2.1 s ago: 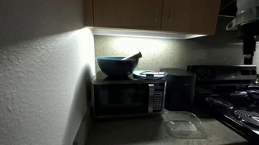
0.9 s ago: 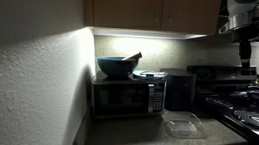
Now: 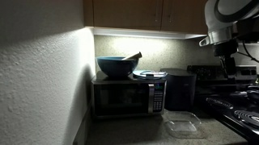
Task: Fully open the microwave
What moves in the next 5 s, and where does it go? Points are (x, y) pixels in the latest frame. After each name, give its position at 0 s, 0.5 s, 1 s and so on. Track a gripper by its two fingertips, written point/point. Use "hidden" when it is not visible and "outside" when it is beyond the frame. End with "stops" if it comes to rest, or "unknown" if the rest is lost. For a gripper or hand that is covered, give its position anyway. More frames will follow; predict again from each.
gripper: (229, 78)/(233, 83) (207, 84)/(208, 90) (204, 85)/(204, 90) (185, 96)/(183, 101) (176, 102)/(173, 106) (166, 96)/(160, 99) (161, 94)/(154, 96) (160, 90)/(152, 93) (160, 90)/(151, 92) (159, 90)/(151, 92) (156, 85)/(147, 86)

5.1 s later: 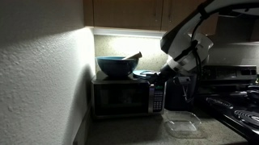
gripper: (156, 86)/(147, 86) (155, 89)/(146, 90) (155, 90)/(146, 91) (155, 89)/(146, 90) (154, 91)/(147, 92) (154, 91)/(151, 92) (155, 92)/(152, 92) (155, 92)/(150, 93) (154, 87)/(144, 88) (154, 88)/(144, 88) (154, 91)/(144, 92)

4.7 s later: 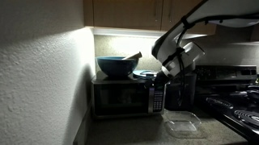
gripper: (154, 89)/(144, 89) (153, 93)/(146, 94) (150, 94)/(147, 95) (151, 96)/(148, 96) (156, 99)/(152, 99) (161, 98)/(155, 98) (161, 98)/(155, 98) (161, 98)/(155, 98) (163, 97)/(153, 98) (162, 93)/(150, 95) (157, 87)/(146, 88)

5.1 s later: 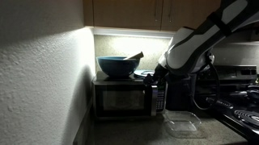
gripper: (157, 87)/(146, 88) (159, 85)/(147, 85) (162, 86)/(150, 85) (160, 87)/(148, 88) (163, 90)/(151, 91) (161, 91)/(150, 93) (162, 95)/(150, 96) (165, 95)/(154, 96) (161, 96)/(150, 98) (157, 96)/(147, 97) (157, 97)/(151, 98)

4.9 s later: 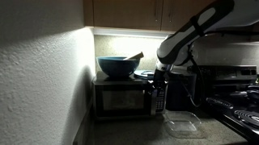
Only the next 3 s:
black and silver microwave door: (125, 100) (125, 102) (125, 104) (124, 108) (123, 112) stops
gripper: (157, 97)/(150, 98) (157, 100)/(153, 100) (159, 104)/(153, 105) (158, 112)/(151, 112) (169, 143)/outside stops

